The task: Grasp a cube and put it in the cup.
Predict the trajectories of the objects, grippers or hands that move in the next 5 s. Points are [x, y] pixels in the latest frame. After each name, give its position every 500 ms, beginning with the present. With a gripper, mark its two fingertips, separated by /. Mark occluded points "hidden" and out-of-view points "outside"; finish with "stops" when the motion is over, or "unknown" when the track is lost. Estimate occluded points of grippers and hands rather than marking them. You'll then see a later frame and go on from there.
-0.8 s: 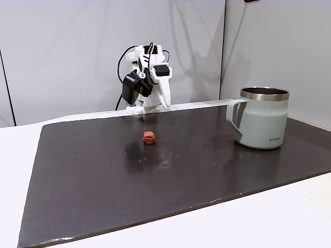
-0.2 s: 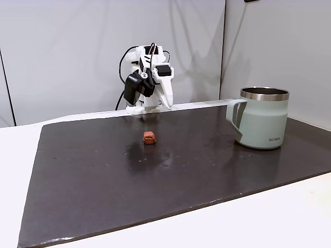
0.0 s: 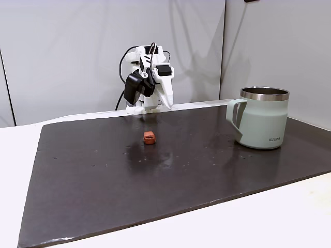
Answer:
white robot gripper: [171, 106]/[170, 109] [169, 95]/[167, 98] [167, 83]/[165, 87] [160, 87]/[158, 90] [154, 99]/[154, 100] [153, 108]/[152, 108] [153, 112]/[152, 111] [148, 122]/[148, 118] [144, 134]/[145, 127] [145, 144]/[145, 135] [147, 150]/[148, 139]

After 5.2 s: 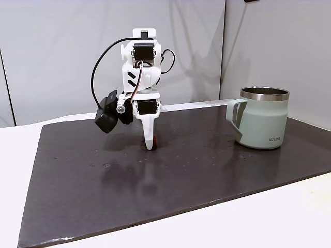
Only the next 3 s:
small orange-red cube: [151, 139] [151, 138] [157, 120] [165, 73] [192, 53] [240, 53] [261, 70]
white robot gripper: [149, 149]/[149, 139] [152, 145]/[151, 138] [158, 126]/[157, 120] [167, 75]/[165, 75] [195, 52]/[189, 58] [247, 50]/[234, 60] [269, 68]/[255, 76]

